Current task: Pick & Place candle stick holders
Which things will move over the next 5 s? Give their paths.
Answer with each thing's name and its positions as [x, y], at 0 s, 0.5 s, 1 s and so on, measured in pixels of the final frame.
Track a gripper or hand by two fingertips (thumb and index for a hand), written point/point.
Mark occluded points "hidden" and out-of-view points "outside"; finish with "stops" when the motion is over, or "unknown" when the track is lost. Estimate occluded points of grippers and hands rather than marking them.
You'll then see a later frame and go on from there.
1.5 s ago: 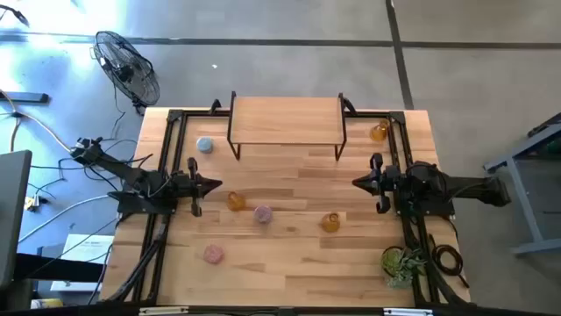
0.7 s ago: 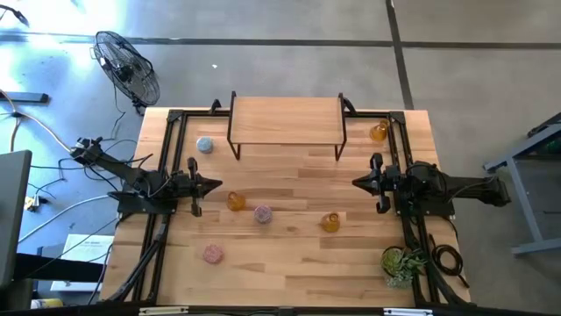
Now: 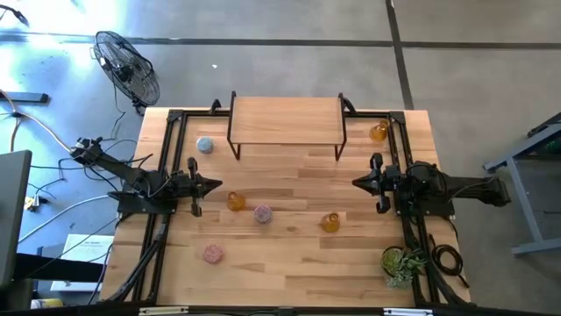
robot's right gripper: [352, 182]/[352, 182] [352, 182]/[352, 182] [352, 182]/[352, 181] [355, 179]/[354, 177] [357, 168]/[359, 155] [367, 153]/[371, 138] [392, 106]/[405, 98] [405, 78]/[422, 72] [406, 63]/[423, 58] [391, 87]/[406, 84] [385, 93]/[399, 90]

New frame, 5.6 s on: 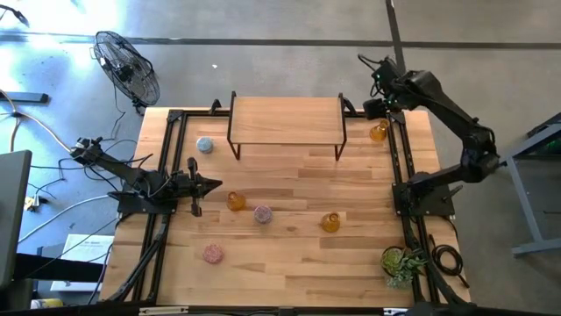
human hand: outside outside outside outside outside outside outside outside [364, 296]/[376, 296] [367, 287]/[380, 288] [370, 286]/[381, 286]
robot's right gripper: [380, 110]/[392, 106] [377, 117]/[390, 116] [367, 106]/[379, 109] [362, 98]/[372, 103] [359, 92]/[369, 96] [346, 92]/[355, 97] [341, 95]/[348, 102] [352, 88]/[359, 97] [365, 104]/[366, 116] [367, 110]/[366, 122] [376, 112]/[376, 123]

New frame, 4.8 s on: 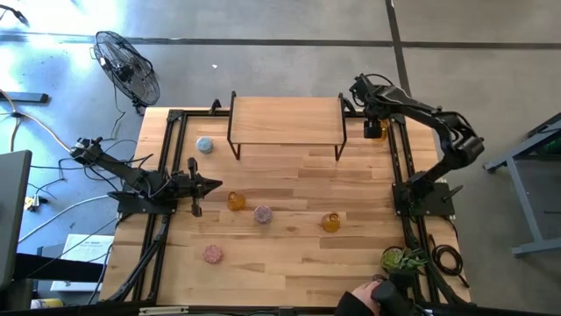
human hand: [369, 283]/[380, 282] [370, 290]/[381, 292] [372, 296]/[383, 299] [373, 293]/[384, 295] [375, 291]/[385, 293] [377, 288]/[386, 291] [376, 286]/[386, 289] [379, 289]/[388, 291] [380, 290]/[390, 292] [375, 295]/[386, 298] outside
robot's right gripper: [371, 109]/[370, 120] [380, 117]/[381, 128] [381, 118]/[382, 129] [381, 118]/[382, 129] [384, 116]/[386, 127] [383, 122]/[384, 133] [382, 119]/[383, 130] [386, 124]/[387, 134] [388, 125]/[388, 132] [384, 124]/[384, 131] [388, 120]/[389, 128]

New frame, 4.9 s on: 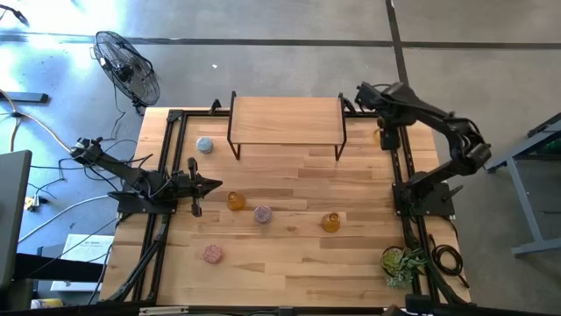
amber glass candle holder: [382, 133] [368, 110] [353, 98] [337, 96] [329, 100] [323, 104] stops
robot's right gripper: [389, 125]/[390, 133] [375, 97]/[377, 106] [362, 86]/[365, 95] [345, 87]/[348, 96] [332, 88]/[335, 96] [329, 93]/[333, 101] [329, 95]/[332, 102] [328, 93]/[333, 103] [330, 89]/[335, 100] [336, 79]/[341, 91] [336, 85]/[349, 89]

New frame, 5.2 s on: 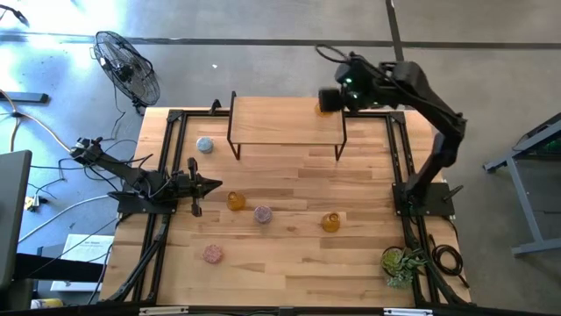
robot's left gripper: [223, 183]/[223, 183] [223, 183]/[223, 183] [222, 183]/[222, 183] [222, 187]/[222, 187] [220, 185]/[220, 186] [220, 185]/[218, 198] [220, 180]/[217, 206] [220, 184]/[215, 209] [219, 188]/[210, 212] [215, 184]/[205, 209] [195, 143]/[199, 169]
robot's right gripper: [329, 104]/[342, 103] [329, 120]/[338, 113] [319, 112]/[328, 105] [306, 135]/[312, 121] [283, 157]/[286, 142] [283, 174]/[285, 157] [283, 173]/[285, 158] [285, 175]/[288, 159] stops

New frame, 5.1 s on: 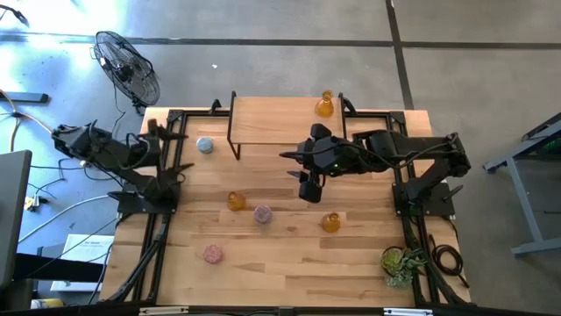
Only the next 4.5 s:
robot's left gripper: [190, 136]/[196, 162] [189, 136]/[195, 161] [185, 145]/[190, 169] [185, 142]/[191, 166] [185, 148]/[191, 173] [183, 147]/[189, 171] [181, 154]/[187, 177] [179, 155]/[190, 175] [174, 129]/[187, 150] [175, 123]/[189, 143]

